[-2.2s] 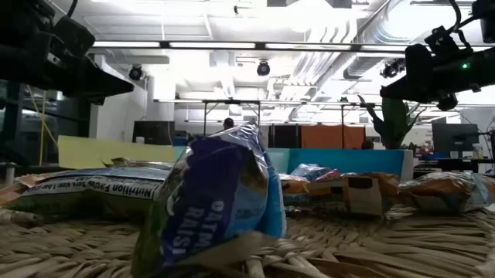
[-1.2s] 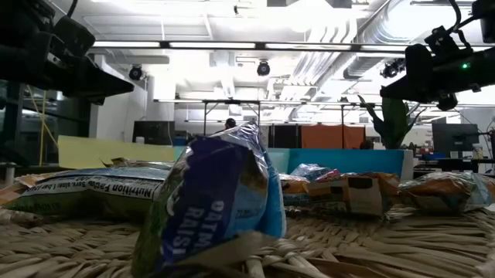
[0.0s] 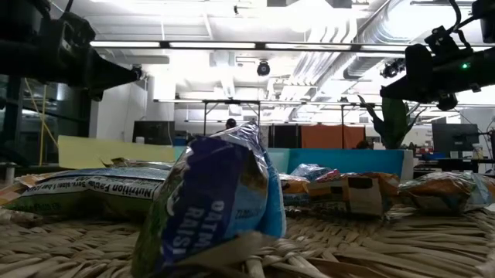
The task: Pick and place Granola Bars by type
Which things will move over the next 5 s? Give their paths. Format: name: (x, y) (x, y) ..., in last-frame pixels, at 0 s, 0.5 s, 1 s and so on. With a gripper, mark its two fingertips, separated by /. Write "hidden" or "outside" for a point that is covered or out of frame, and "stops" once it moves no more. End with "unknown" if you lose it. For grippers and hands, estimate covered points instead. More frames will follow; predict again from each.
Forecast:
robot's left gripper: (137, 74)/(137, 74) (142, 18)/(142, 17) (189, 20)/(189, 12) (199, 65)/(187, 58) (213, 123)/(200, 116) (225, 166)/(212, 163) (221, 180)/(207, 177) (220, 184)/(208, 181) (222, 183)/(213, 185) (227, 182)/(219, 186) (224, 184)/(220, 186)

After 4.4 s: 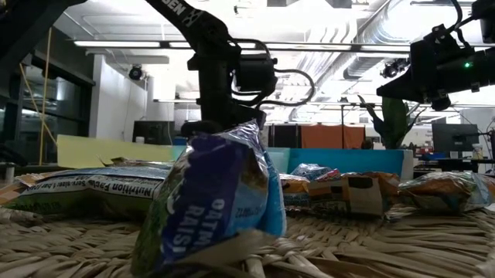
small orange-red granola bar: hidden hidden hidden (214, 96) (222, 44) hidden hidden (144, 10) (138, 36) (128, 80) (123, 103)
robot's left gripper: (228, 182)/(220, 186) (225, 184)/(220, 186) (218, 180)/(214, 181) (239, 128)/(237, 126) (244, 43)/(243, 37) outside outside outside (133, 35)/(140, 36) (133, 78)/(139, 79) (129, 106)/(136, 107)

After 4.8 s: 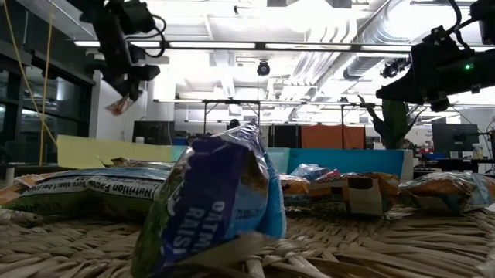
robot's left gripper: (129, 99)/(136, 100) (125, 118)/(131, 120) (122, 133)/(128, 136) (118, 140)/(127, 144) (116, 139)/(131, 145) (154, 110)/(165, 104) (182, 61)/(177, 35) (201, 45)/(197, 23) (219, 45)/(214, 28) (231, 88)/(222, 83) (247, 116)/(240, 119)

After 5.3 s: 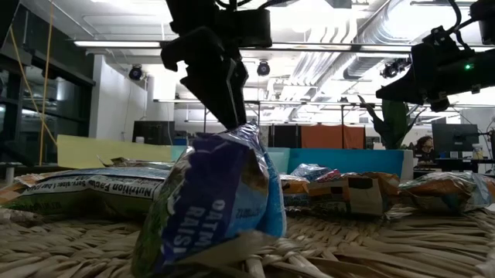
teal granola bar with orange ends: hidden hidden hidden hidden hidden hidden (251, 96) (256, 40) (247, 2) (203, 1) (164, 14)
blue oatmeal raisin bar: (213, 199) (213, 199) (213, 199) (213, 199) (213, 199) (226, 188) stops
green bar with nutrition label: (93, 193) (93, 193) (93, 193) (93, 193) (93, 193) (120, 189) (126, 188) stops
orange and white granola bar: (352, 195) (352, 195) (352, 195) (353, 195) (354, 195) (342, 189) (334, 188) stops
orange and silver granola bar: (447, 192) (447, 192) (447, 192) (449, 192) (449, 192) (426, 189) (403, 186) stops
blue and red granola bar: (314, 175) (314, 175) (314, 175) (316, 175) (316, 175) (306, 175) (296, 175) stops
woven straw mat: (247, 236) (247, 236) (247, 236) (247, 236) (247, 236) (243, 232) (238, 230) stops
robot's left gripper: (245, 126)/(236, 130) (242, 144)/(231, 152) (242, 165)/(231, 177) (243, 179)/(231, 192) (240, 186)/(233, 193) (238, 170)/(234, 175) (288, 97)/(287, 98) (294, 23)/(294, 18) (267, 1)/outside outside outside

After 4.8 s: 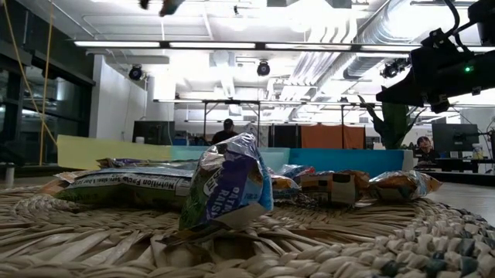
teal granola bar with orange ends: (175, 1) (149, 33) (122, 66) (111, 94) (118, 116) (119, 132) hidden hidden hidden hidden hidden
robot's left gripper: outside (154, 9)/(158, 5) (133, 48)/(139, 49) (122, 92)/(128, 94) (124, 114)/(129, 116) (124, 135)/(130, 136) (124, 136)/(132, 138) (124, 137)/(133, 139) (175, 105)/(181, 99) (195, 46)/(194, 34) (198, 24)/(195, 8)

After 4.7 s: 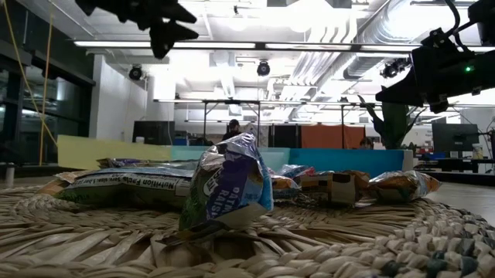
purple and silver granola bar: (147, 168) (147, 168) (147, 168) (147, 168) (147, 168) (149, 170) (152, 171) (154, 171) stops
robot's left gripper: (199, 34)/(197, 20) (181, 35)/(177, 21) (138, 91)/(127, 86) (138, 147)/(124, 149) (153, 156)/(141, 157) (158, 174)/(137, 180) (153, 188)/(136, 193) (148, 184)/(140, 186) (148, 170)/(142, 173) stops

